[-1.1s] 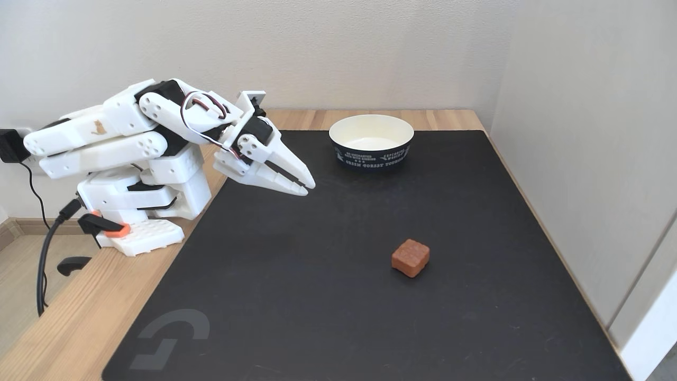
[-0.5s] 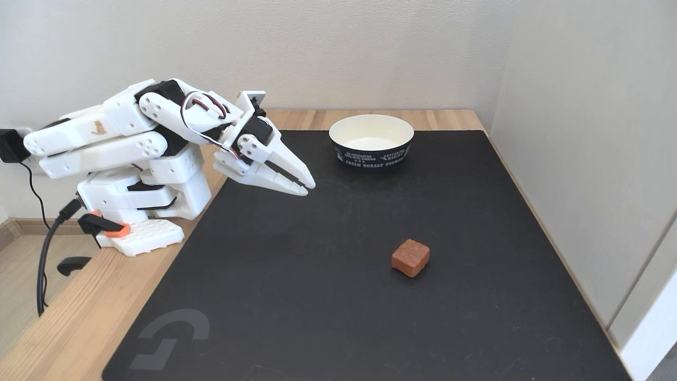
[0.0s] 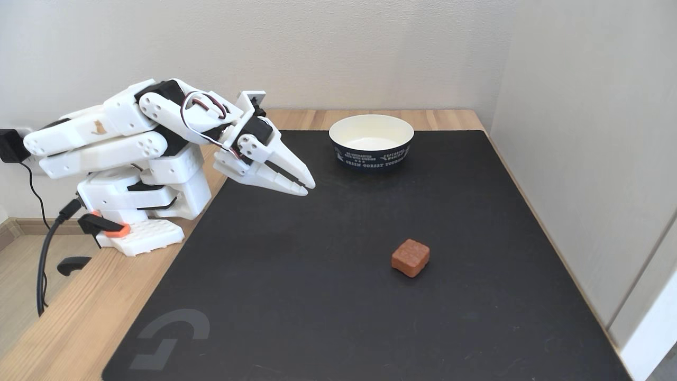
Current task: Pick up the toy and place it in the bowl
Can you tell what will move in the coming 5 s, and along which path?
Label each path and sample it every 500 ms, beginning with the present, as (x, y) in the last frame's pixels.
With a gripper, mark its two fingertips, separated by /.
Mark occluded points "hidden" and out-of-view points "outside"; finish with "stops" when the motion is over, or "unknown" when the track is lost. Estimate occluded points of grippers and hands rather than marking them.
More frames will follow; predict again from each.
brown toy block: (410, 258) (410, 258) (410, 258) (410, 258) (410, 258) (410, 258) (410, 258) (410, 258) (410, 258) (403, 252) (450, 98)
gripper: (309, 192)/(309, 191) (309, 192)/(309, 191) (309, 192)/(309, 191) (309, 193)/(309, 193) (307, 198)/(332, 168) (305, 189)/(326, 168) (344, 189)/(378, 196) (385, 221)/(427, 241) (390, 260)/(433, 287) (393, 262)/(398, 264) (449, 104)/(454, 102)

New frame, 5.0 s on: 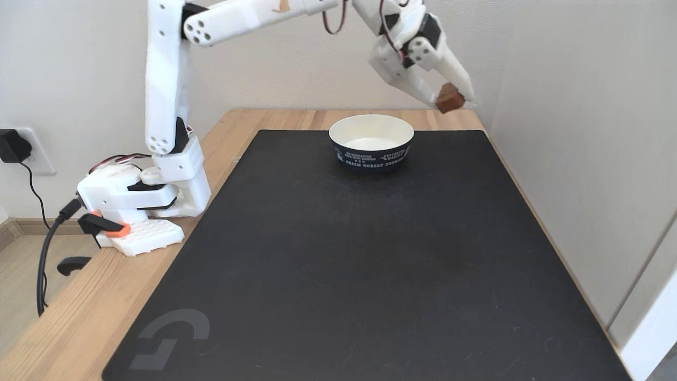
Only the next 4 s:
brown toy block: (450, 98) (368, 117) (378, 130) (387, 143) stops
gripper: (449, 104)/(454, 102) (366, 124)/(369, 122) (364, 124)/(377, 117) (337, 135)/(338, 134) (314, 188)/(315, 187) (308, 197)/(309, 197) stops

